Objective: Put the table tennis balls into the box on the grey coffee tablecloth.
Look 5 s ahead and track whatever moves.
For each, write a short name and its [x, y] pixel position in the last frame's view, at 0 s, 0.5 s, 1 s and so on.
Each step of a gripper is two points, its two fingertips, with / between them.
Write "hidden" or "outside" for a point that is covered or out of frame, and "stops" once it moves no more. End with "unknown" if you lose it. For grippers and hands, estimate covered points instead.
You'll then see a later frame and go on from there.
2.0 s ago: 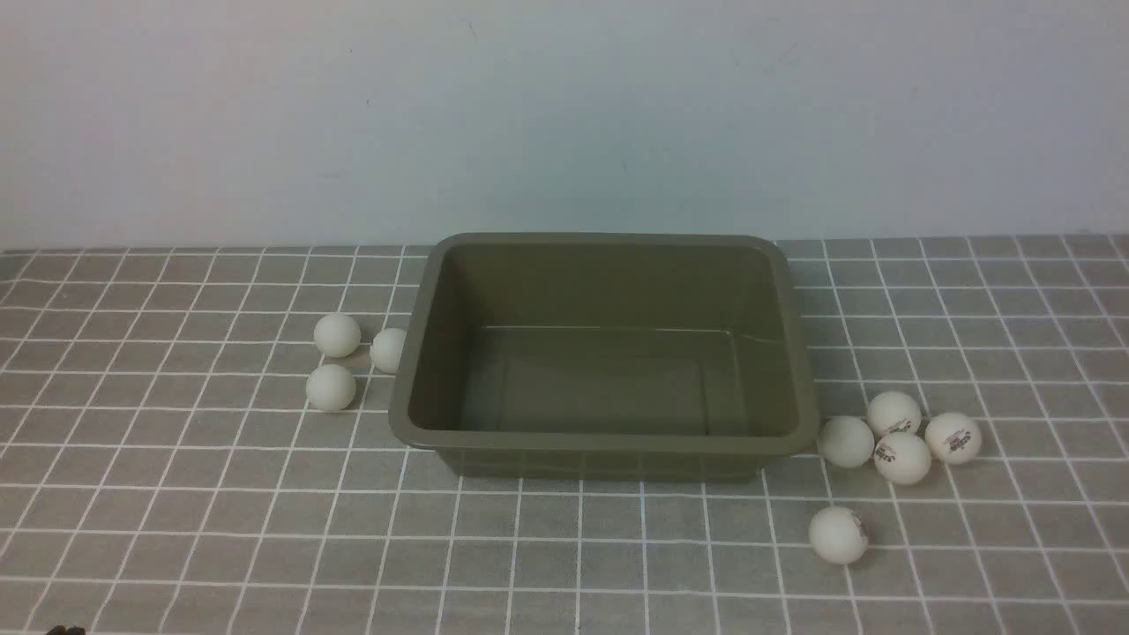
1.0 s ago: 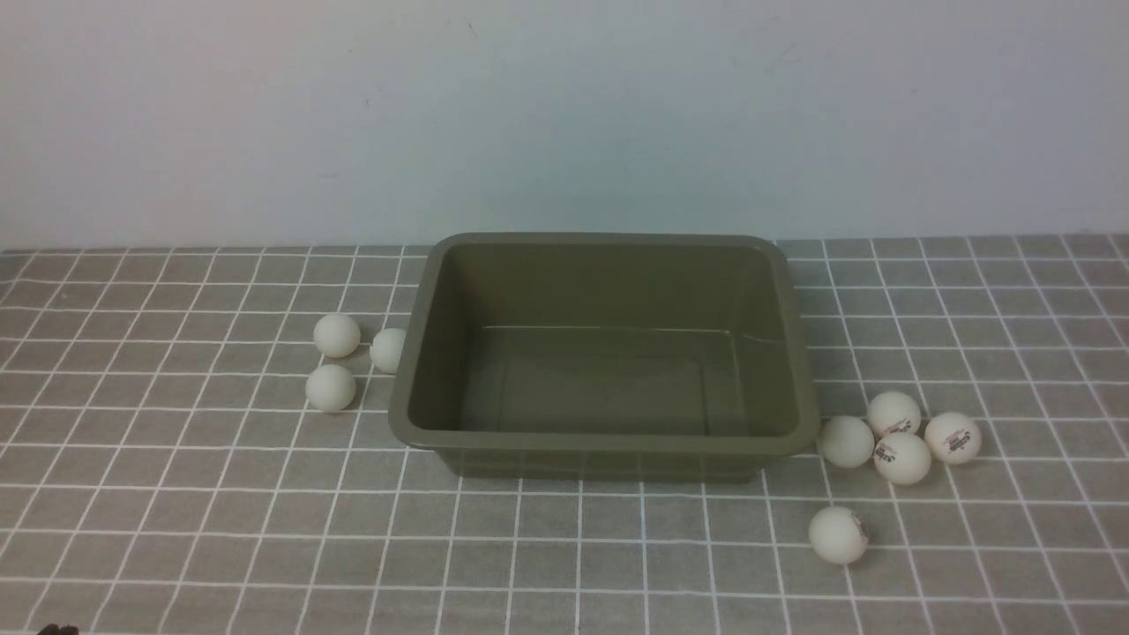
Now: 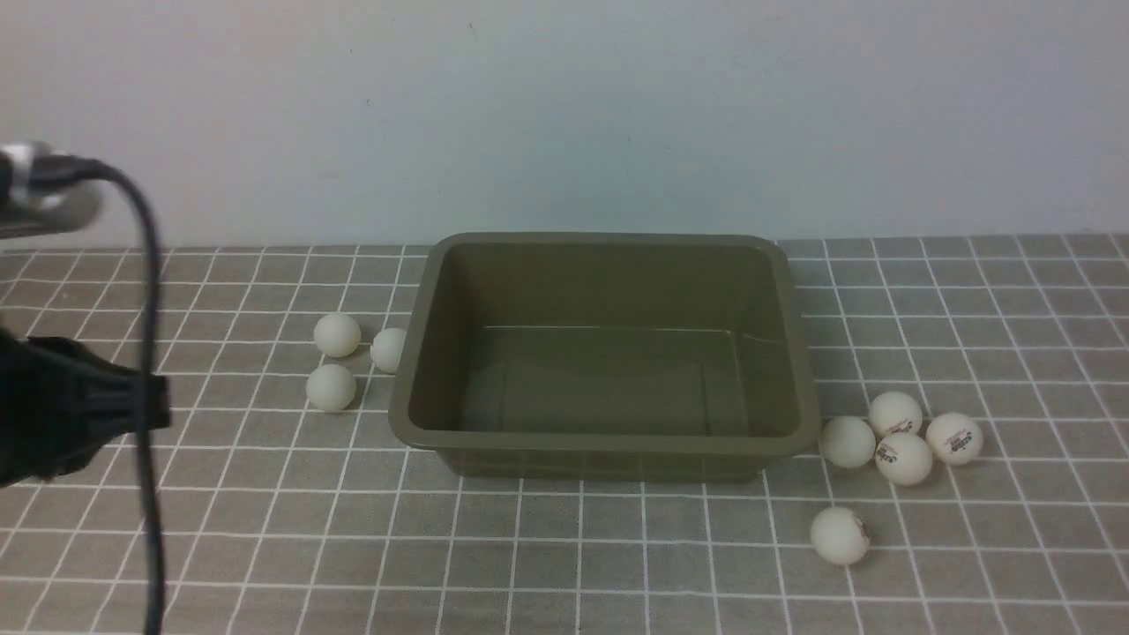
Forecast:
white table tennis ball: [330, 388] [330, 388] [381, 363] [432, 339] [483, 314] [524, 441] [556, 441] [564, 439] [554, 436] stops
white table tennis ball: [337, 335] [337, 335] [337, 335] [337, 335] [337, 335] [337, 335] [337, 335] [337, 335] [333, 335] [318, 229] [476, 309]
white table tennis ball: [953, 437] [953, 437] [953, 437] [953, 437] [953, 437] [953, 437] [998, 429] [796, 326] [737, 363] [718, 359] [713, 377]
robot's left gripper: [137, 390]/[137, 390] [263, 382]/[264, 382] [297, 358]/[348, 365] [300, 362]/[341, 368] [479, 307]/[520, 318] [416, 265]/[491, 279] [224, 221]/[225, 221] [266, 256]/[275, 257] [301, 322]/[361, 327] [288, 250]/[327, 255] [493, 279]/[528, 294]
robot's right gripper: outside outside outside outside [1123, 454]/[1127, 454] [950, 406]/[1028, 417] [963, 435]/[1015, 440] [769, 328]/[814, 326] [831, 269]/[900, 249] outside [940, 417]/[1011, 427]

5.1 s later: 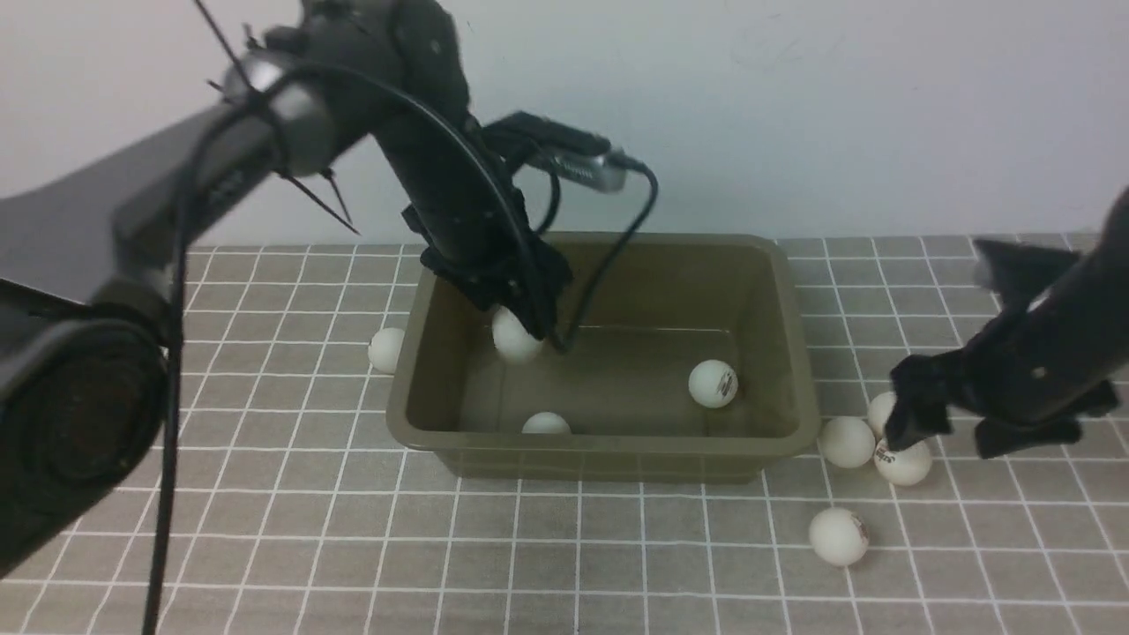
white table tennis ball: [517, 335] [562, 387] [580, 401] [590, 405] [600, 410] [602, 413] [602, 416] [607, 418] [619, 416] [612, 413] [607, 409]
white table tennis ball: [393, 351] [393, 351] [380, 352] [363, 354] [346, 356] [418, 366] [513, 379] [573, 387] [582, 390] [564, 377] [570, 381]
white table tennis ball: [713, 383] [717, 399] [717, 397] [715, 389] [713, 382] [714, 380] [715, 378] [706, 396] [681, 441] [642, 444] [656, 443]
white table tennis ball: [903, 459] [944, 454] [871, 432] [768, 405] [666, 378] [636, 375] [625, 379] [622, 381] [635, 381] stops
white table tennis ball: [894, 416] [891, 407] [891, 409] [892, 413] [892, 417] [910, 408] [931, 396] [881, 376] [723, 347] [720, 328] [720, 328]
white table tennis ball: [840, 534] [840, 534] [840, 534] [840, 534] [840, 534] [840, 534] [840, 534] [840, 534] [840, 534] [840, 534] [863, 471]
white table tennis ball: [847, 441] [828, 425] stops
robot's left gripper: [496, 302]/[543, 326] [410, 164]/[413, 165] [266, 231]/[266, 231] [346, 333]/[393, 335] [353, 354]/[388, 359] [375, 196]/[414, 204] [514, 299]/[570, 319] [303, 106]/[303, 107] [266, 276]/[266, 276] [359, 303]/[359, 303] [352, 300]/[352, 300]
robot's right gripper: [897, 438]/[976, 446] [905, 464]/[954, 466] [779, 276]/[827, 271] [751, 238]/[839, 221] [888, 172]/[978, 150] [999, 338]/[1071, 345] [858, 413]/[924, 420] [871, 262]/[921, 263] [750, 313]/[831, 296] [833, 513]/[900, 503] [830, 481]/[880, 474]

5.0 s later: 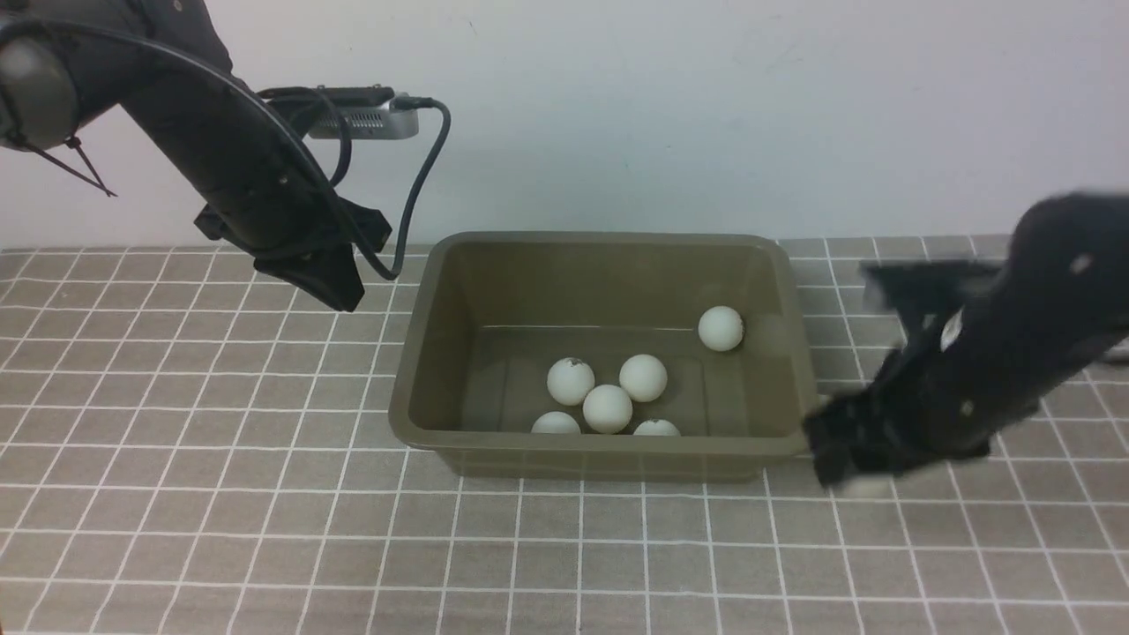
white table tennis ball: [556, 434] [556, 434] [556, 434] [555, 434] [554, 434] [567, 437] [633, 452] [699, 467] [727, 463] [726, 461] [717, 459]
white table tennis ball: [607, 409] [609, 411] [611, 413] [611, 414] [609, 413] [623, 414] [685, 418] [748, 422] [746, 405] [729, 400] [712, 410]
white table tennis ball: [570, 381] [571, 385] [572, 389] [573, 392] [570, 392] [583, 392] [643, 396] [702, 400] [711, 371] [701, 366] [683, 377]
white table tennis ball: [656, 443] [656, 441] [656, 439] [655, 437] [651, 437] [664, 439] [722, 449] [780, 459] [780, 459] [778, 459] [769, 458]
white table tennis ball: [642, 377] [642, 377] [642, 377] [641, 377] [638, 377] [651, 377] [721, 374] [790, 370] [803, 397] [798, 393] [785, 380]
white table tennis ball: [720, 328] [720, 328] [720, 328] [716, 328] [696, 328] [682, 329] [705, 333] [729, 337] [745, 333] [743, 335] [724, 340]
white table tennis ball: [863, 471] [815, 463] [767, 455] [729, 448] [730, 448] [739, 448] [785, 447] [831, 446] stops
white table tennis ball: [820, 420] [822, 421] [823, 422] [831, 424] [847, 403] [775, 313] [699, 334] [623, 355] [633, 362] [624, 360] [610, 365]
white table tennis ball: hidden hidden hidden hidden hidden hidden hidden [441, 333] [431, 336] [416, 342] hidden
olive green plastic box: [603, 355] [603, 355] [603, 355] [603, 355] [600, 355] [608, 357] [651, 370] [693, 383] stops
robot's left gripper: [352, 300]/[352, 300] [350, 290]/[350, 290] [349, 289]/[349, 289] [348, 289]/[348, 289] [345, 290]/[345, 290] [348, 289]/[348, 289] [349, 289]/[349, 289] [397, 282]/[402, 283] [411, 318]/[463, 326] [385, 257]/[423, 267] [579, 339]/[616, 357]
robot's right gripper: [830, 481]/[880, 474] [703, 329]/[760, 323] [931, 371]/[977, 373] [809, 394]/[867, 399] [857, 425]/[899, 426] [710, 318]/[751, 315] [741, 381]/[784, 370] [878, 210]/[878, 210] [1068, 18]/[1068, 18] outside outside

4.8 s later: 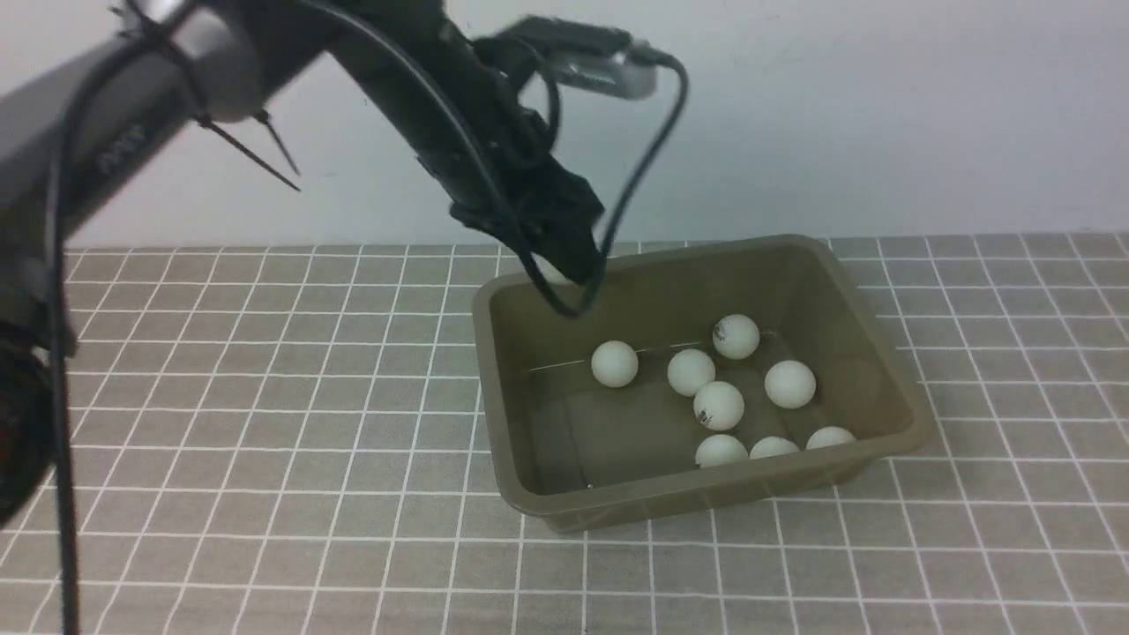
white table tennis ball: [722, 459] [711, 459] [681, 452] [651, 445] [639, 443] stops
white table tennis ball: [718, 406] [702, 416] [675, 405] [648, 394] [639, 392] [642, 395] [647, 402] stops
white table tennis ball: [692, 372] [670, 385] [638, 380] [606, 376] [595, 377] [600, 377] [606, 379] stops
white table tennis ball: [774, 460] [762, 453] [731, 446] [700, 439] [688, 436] stops
white table tennis ball: [790, 385] [776, 374] [755, 365] [734, 356] stops
white table tennis ball: [736, 337] [706, 346] [680, 343] [654, 340] stops
white table tennis ball: [831, 450] [817, 448] [782, 423] [748, 398] [732, 390] stops
white table tennis ball: [614, 363] [603, 367] [578, 360] [553, 352] [545, 355] [564, 352] [573, 351] stops
olive green plastic box: [693, 383] [684, 383] [660, 377] [636, 371] [626, 369] stops
robot's left gripper: [548, 256]/[585, 272] [523, 368]/[582, 398] [452, 250]/[463, 255] outside [161, 167]/[161, 167] [93, 401]/[93, 401] [77, 395]/[77, 395] [47, 428]/[47, 428] outside stops

